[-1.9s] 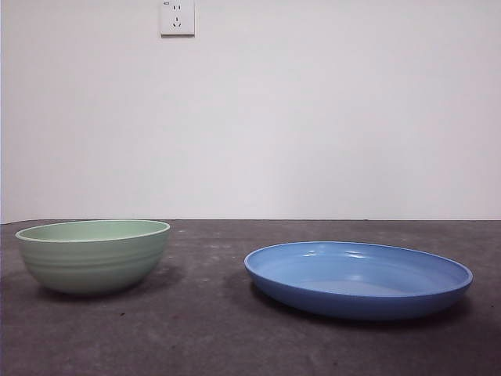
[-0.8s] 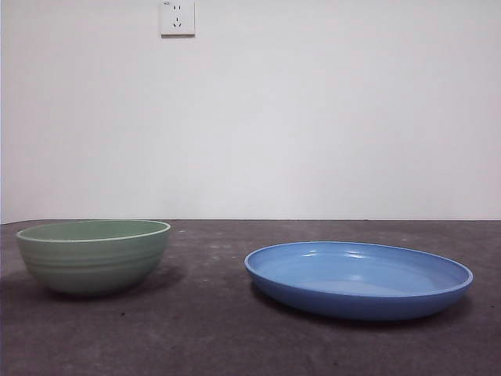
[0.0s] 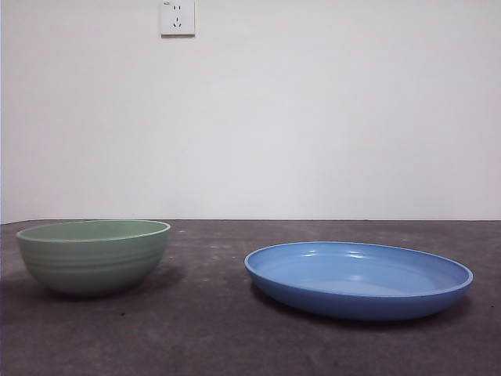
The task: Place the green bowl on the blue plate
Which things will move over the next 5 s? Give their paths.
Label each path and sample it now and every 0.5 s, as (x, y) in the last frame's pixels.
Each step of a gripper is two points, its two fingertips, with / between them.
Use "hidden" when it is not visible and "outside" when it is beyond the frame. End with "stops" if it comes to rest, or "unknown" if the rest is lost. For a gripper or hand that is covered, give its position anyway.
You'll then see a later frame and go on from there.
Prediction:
green bowl: (93, 257) (93, 257) (93, 257) (93, 257) (93, 257) (93, 257) (92, 257) (116, 221) (210, 169) (320, 193) (352, 240)
left gripper: outside (0, 28)/(26, 9) (0, 71)/(45, 48) (1, 175)/(56, 154) (4, 224)/(77, 208) (9, 255)/(75, 244) (25, 257)/(47, 254) (56, 210)/(66, 209) (151, 162)/(160, 160) (255, 187)/(263, 185) (285, 232)/(293, 230)

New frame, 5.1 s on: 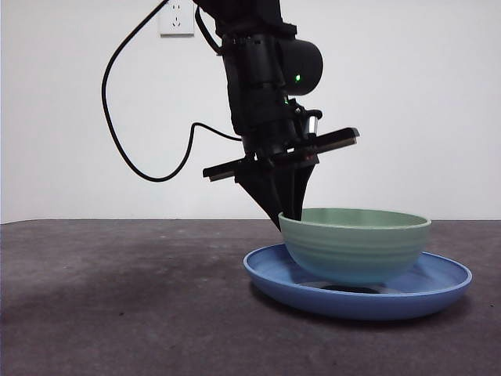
left gripper: (287, 237)/(295, 236) (281, 244)/(301, 240) (250, 215)/(302, 205) (198, 49)/(274, 7) outside outside outside outside outside outside outside
right gripper: outside outside outside outside outside outside outside outside (431, 54)/(499, 108) (426, 152)/(496, 207) (425, 221)/(476, 260)

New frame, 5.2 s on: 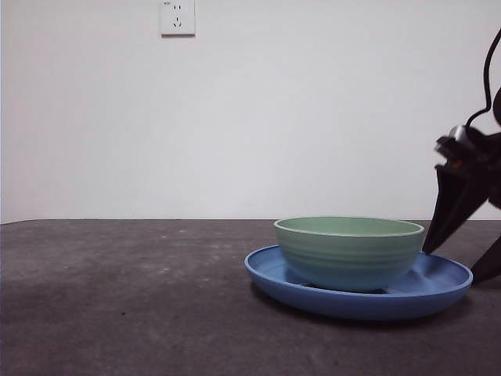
green bowl: (348, 254) (349, 254) (326, 243) (221, 214) (209, 239) (210, 252) stops
blue plate: (358, 280) (358, 280) (341, 270) (224, 241) (212, 266) (212, 279) stops
right gripper: (425, 252)/(467, 284) (429, 280)/(443, 284) (409, 247)/(420, 249) (312, 229)/(321, 231) (301, 253)/(310, 254) (301, 232)/(332, 251) (380, 87)/(415, 124) outside outside outside outside

